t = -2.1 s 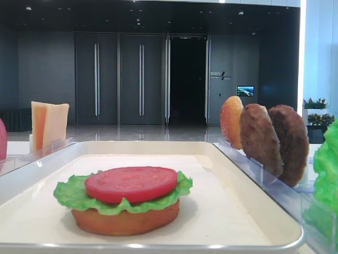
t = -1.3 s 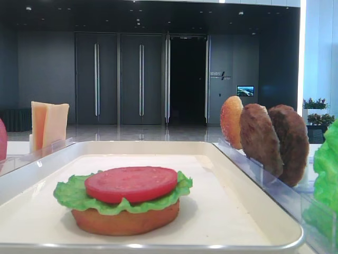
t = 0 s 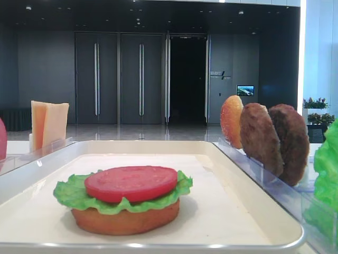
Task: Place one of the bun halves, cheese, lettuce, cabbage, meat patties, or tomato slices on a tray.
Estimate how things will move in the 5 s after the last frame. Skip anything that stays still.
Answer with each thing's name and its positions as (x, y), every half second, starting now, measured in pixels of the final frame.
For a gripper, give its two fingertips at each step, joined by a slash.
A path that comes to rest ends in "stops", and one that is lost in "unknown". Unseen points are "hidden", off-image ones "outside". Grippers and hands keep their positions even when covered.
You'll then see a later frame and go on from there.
brown meat patty: (261, 141) (261, 141) (261, 141) (261, 141) (261, 141) (261, 141) (261, 141) (261, 141) (261, 141) (265, 141) (272, 133)
black robot gripper: outside outside (300, 25)/(332, 34) (261, 40)/(306, 49) (243, 76)/(291, 84) (230, 81)/(277, 88) (225, 97)/(270, 104) (226, 104)/(269, 110) (233, 114)/(270, 117) (246, 126)/(275, 127) (262, 117)/(278, 116)

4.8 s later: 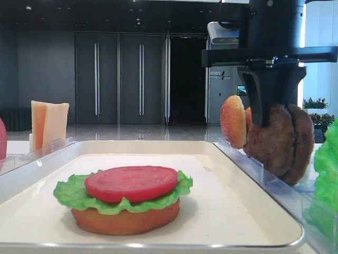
brown meat patty: (270, 141) (275, 115) (238, 75) (200, 45) (159, 49) (134, 92) (125, 131) (121, 142) (124, 149) (130, 160) (137, 172)
black robot gripper: (261, 125)/(277, 124) (262, 98)/(279, 97) (231, 56)/(251, 55) (200, 22)/(222, 29) (166, 24)/(185, 41) (145, 67)/(166, 82) (137, 106)/(160, 116) (134, 118)/(157, 128) (135, 121)/(163, 137) (137, 123)/(178, 150) (140, 125)/(194, 164)

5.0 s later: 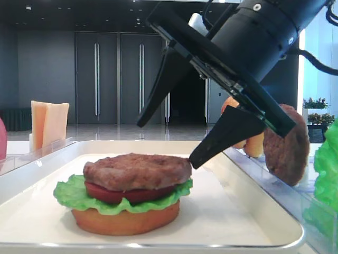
black robot gripper: (140, 125)/(194, 164) (157, 76)/(210, 111) (178, 27)/(228, 56) (254, 33)/(302, 50) (331, 46)/(337, 59) outside outside outside outside outside outside

